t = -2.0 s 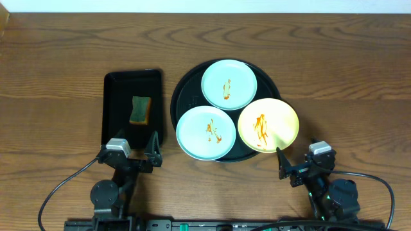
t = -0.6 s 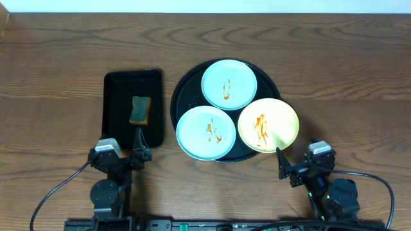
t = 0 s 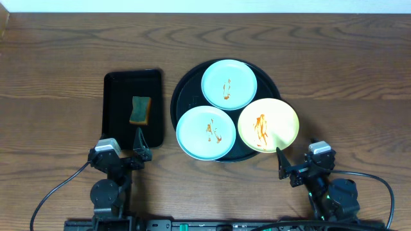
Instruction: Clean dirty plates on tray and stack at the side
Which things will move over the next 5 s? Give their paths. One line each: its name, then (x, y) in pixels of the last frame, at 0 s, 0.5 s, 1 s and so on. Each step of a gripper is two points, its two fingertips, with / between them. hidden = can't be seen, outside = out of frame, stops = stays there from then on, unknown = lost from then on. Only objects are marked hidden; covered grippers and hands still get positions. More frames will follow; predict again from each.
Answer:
robot's left gripper: (106, 134)/(139, 129) (106, 134)/(139, 129) (106, 134)/(138, 129) (107, 139)/(139, 133) (106, 137)/(138, 129) (103, 120)/(137, 111) (108, 91)/(140, 83) (127, 108)/(147, 105) (130, 109)/(147, 106) (134, 109)/(145, 107) (139, 111)/(140, 110)
robot's right gripper: (278, 149)/(310, 140) (278, 149)/(310, 139) (280, 146)/(313, 137) (280, 145)/(312, 138) (276, 132)/(309, 127) (275, 120)/(308, 115) (297, 108)/(331, 112) stops

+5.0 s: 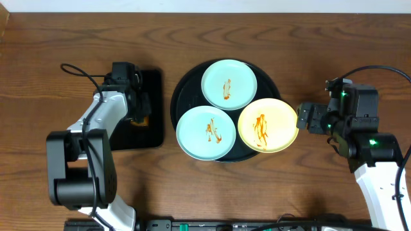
green and orange sponge: (140, 112) (137, 96) (140, 108) (137, 101) (135, 93) (137, 94) (142, 95) (156, 94) (201, 88) (265, 116) (266, 127)
robot's left gripper: (139, 111)/(140, 110) (134, 94)/(135, 94) (139, 110)/(140, 110) (135, 96)/(136, 96) (134, 90)/(135, 90) (136, 93)/(137, 92) (137, 93)/(139, 93) (150, 93)/(152, 93) (206, 85)/(207, 85) (268, 117)/(269, 117) (263, 127)/(265, 127)
robot's right gripper: (298, 108)/(330, 113) (298, 108)/(330, 113) (297, 109)/(330, 114) (294, 115)/(325, 119) (291, 126)/(309, 128) (293, 127)/(303, 129) (297, 128)/(299, 128) stops

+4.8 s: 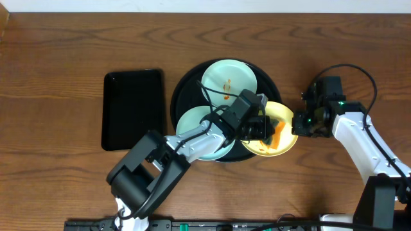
green and orange sponge: (274, 133) (255, 118) (265, 106) (261, 111) (250, 111) (230, 110) (211, 112) stops
yellow plate: (268, 129) (267, 127) (266, 128) (266, 131) (266, 132) (266, 132) (270, 124) (277, 107) (277, 93) (274, 89) (267, 104)
robot's left gripper: (272, 131)/(274, 131) (248, 113)/(250, 113) (263, 103)/(265, 104) (260, 111)/(261, 111) (244, 116)/(246, 116) (220, 106)/(221, 106) (209, 108)/(210, 108) stops
robot's right gripper: (298, 128)/(298, 128) (297, 128)/(297, 128) (297, 128)/(297, 128) (296, 129)/(296, 129) (296, 129)/(297, 129) (291, 128)/(299, 130) (294, 131)/(294, 131) (315, 101)/(315, 101) (300, 84)/(300, 84) (298, 82)/(298, 82) (297, 96)/(297, 96)

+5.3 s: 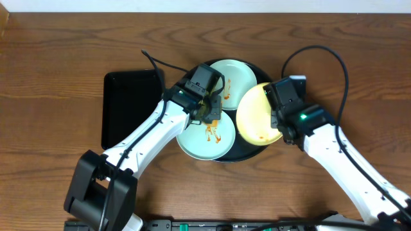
green and orange sponge: (211, 113) (250, 110) (257, 130) (257, 137) (247, 129) (225, 117) (203, 111) (205, 112) (222, 108) (249, 126) (250, 137)
yellow plate: (263, 114) (256, 127) (257, 127) (259, 125) (259, 123) (260, 116) (261, 102) (265, 104) (261, 127) (256, 131) (259, 134)
light blue plate: (205, 133) (198, 129) stops
robot's left gripper: (211, 109)/(213, 109) (254, 109)/(256, 110) (255, 128)/(257, 128) (254, 137)/(256, 137) (243, 127)/(245, 127) (220, 106)/(222, 105) (199, 107)/(200, 107) (201, 108)/(203, 108) (221, 103)/(223, 103) (251, 129)/(252, 128) (247, 137)/(248, 136)
robot's right gripper: (291, 112)/(291, 112) (285, 125)/(285, 125) (285, 125)/(285, 125) (287, 126)/(287, 126) (288, 126)/(288, 126) (291, 116)/(291, 116) (289, 96)/(289, 96) (293, 97)/(293, 97) (289, 127)/(289, 127) (287, 133)/(287, 133) (288, 137)/(288, 137)

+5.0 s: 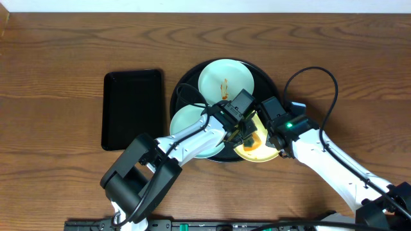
green and orange sponge: (250, 138) (250, 138) (250, 138) (255, 142) (247, 142) (234, 122) (213, 109) (192, 108) (185, 113) (181, 114) (179, 115)
yellow plate: (259, 134) (260, 134) (261, 134) (263, 135) (262, 135) (262, 126) (265, 109) (271, 90) (303, 103) (329, 117) (332, 121)
robot's left gripper: (246, 137)/(247, 136) (244, 131)/(245, 130) (251, 138)/(253, 137) (256, 143)/(257, 142) (244, 140)/(245, 140) (237, 117)/(239, 116) (199, 107)/(200, 107) (190, 106)/(191, 105) (185, 111)/(186, 110) (179, 110)/(180, 110) (178, 111)/(180, 111)
robot's right gripper: (288, 137)/(288, 137) (290, 137)/(290, 137) (292, 138)/(292, 138) (293, 139)/(293, 139) (293, 140)/(293, 140) (291, 130)/(291, 130) (293, 94)/(293, 94) (294, 86)/(294, 86) (333, 103)/(333, 103) (366, 128)/(366, 128) (350, 126)/(360, 132)

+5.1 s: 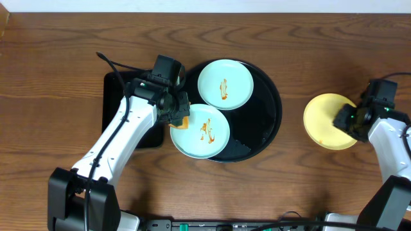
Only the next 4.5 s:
green and orange sponge: (179, 115) (182, 119) (185, 122) (196, 123) (211, 123) (225, 127) (230, 136) (218, 139) (214, 133) (218, 127)
light blue plate: (200, 131) (200, 131) (201, 132) (205, 138) (211, 138) (215, 134) (214, 135) (208, 128) (207, 123) (207, 123)
light blue plate: (225, 84) (225, 84) (225, 84) (225, 84) (222, 84) (219, 85) (223, 83) (234, 80) (242, 80) (242, 80)
robot's left gripper: (178, 112)/(179, 111) (182, 115)/(183, 115) (185, 118)/(186, 118) (198, 117)/(199, 116) (210, 118)/(211, 118) (221, 122)/(222, 122) (232, 138)/(233, 138) (212, 135)/(213, 134) (212, 132)/(213, 131) (218, 120)/(219, 120)
robot's right gripper: (338, 120)/(348, 127) (259, 121)/(271, 121) (226, 135)/(233, 134) (231, 136)/(231, 136) (238, 135)/(238, 135) (244, 129)/(244, 129) (246, 130)/(246, 130) (248, 133)/(250, 133) (239, 121)/(246, 121) (233, 122)/(241, 122)

